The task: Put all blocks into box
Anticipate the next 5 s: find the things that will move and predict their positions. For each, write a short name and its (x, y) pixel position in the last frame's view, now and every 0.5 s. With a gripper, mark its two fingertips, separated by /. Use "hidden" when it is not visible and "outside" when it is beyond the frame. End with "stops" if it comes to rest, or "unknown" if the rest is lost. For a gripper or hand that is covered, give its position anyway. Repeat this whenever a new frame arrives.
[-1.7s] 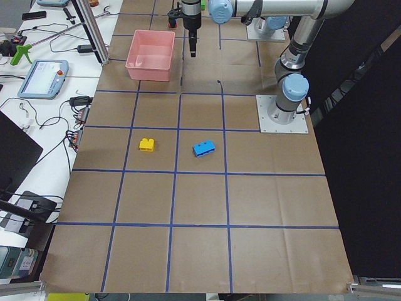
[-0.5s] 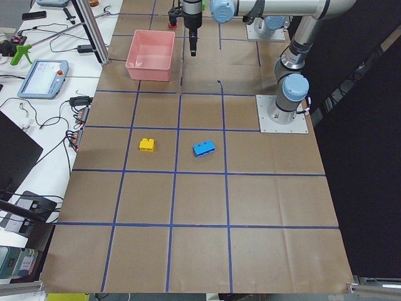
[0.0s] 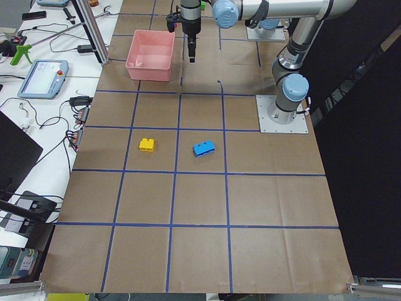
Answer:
blue block: (204, 149) (204, 149) (204, 149) (204, 149) (204, 149) (204, 149) (204, 149) (203, 148) (201, 145) (187, 121) (168, 86)
robot's left gripper: (192, 62)/(192, 50) (197, 91)/(193, 76) (211, 129)/(205, 113) (207, 147)/(198, 131) (199, 152)/(190, 138) (200, 153)/(191, 140) (205, 156)/(196, 143) (207, 154)/(199, 143) (205, 150)/(201, 145) (190, 125)/(190, 125) (168, 87)/(167, 86)
robot's right gripper: outside outside outside outside (198, 0)/outside (199, 6)/(198, 0) (199, 9)/(199, 2) (199, 10)/(199, 4) (199, 9)/(199, 4) (196, 1)/outside outside

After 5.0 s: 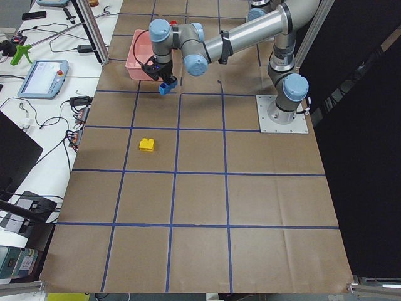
blue block: (168, 86) (155, 62) (147, 48) (151, 54) (154, 60) stops
green block: hidden hidden hidden hidden (158, 4) (160, 15) (162, 31) (165, 48) (165, 53) stops
robot's left gripper: (168, 87)/(167, 86) (148, 52)/(147, 52) (145, 45)/(141, 43) (150, 46)/(138, 41) (152, 74)/(144, 64) (153, 112)/(154, 98) (148, 139)/(152, 124) (149, 150)/(153, 135) (150, 154)/(153, 139) stops
robot's right gripper: outside outside outside outside (157, 5)/outside (152, 27)/(154, 21) (152, 44)/(154, 37) (151, 41)/(154, 33) (152, 19)/(155, 11) (162, 0)/outside outside

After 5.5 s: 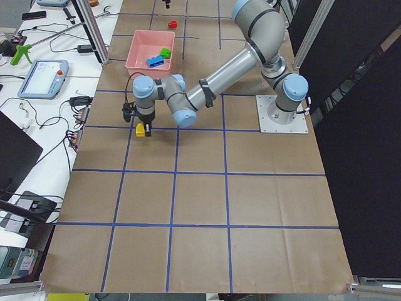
yellow block: (142, 130) (143, 90) (143, 72) (143, 64) (143, 55) (143, 52) stops
red block: (172, 24) (172, 24) hidden hidden hidden hidden hidden (155, 11) (154, 23) (153, 42) (152, 54)
robot's left gripper: (149, 136)/(148, 126) (150, 89)/(145, 81) (151, 55)/(142, 49) (150, 45)/(141, 41) (154, 47)/(142, 42) (151, 52)/(140, 43) (156, 69)/(153, 57) (173, 64)/(177, 52) (183, 53)/(186, 40) (186, 53)/(187, 40) (186, 54)/(187, 41)
robot's right gripper: (168, 10)/(165, 3) (171, 24)/(166, 18) (173, 28)/(168, 22) (172, 29)/(169, 25) (171, 28)/(170, 26) (167, 23)/(166, 21) (160, 7)/(159, 4) (152, 12)/(153, 10) (146, 39)/(148, 36) (144, 45)/(148, 39) (145, 23)/(149, 16)

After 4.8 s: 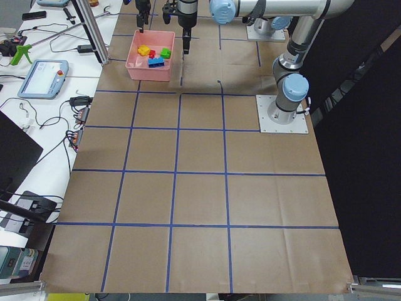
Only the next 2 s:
robot's right gripper: (143, 32)/(147, 24) (156, 9)/(159, 1) outside outside outside

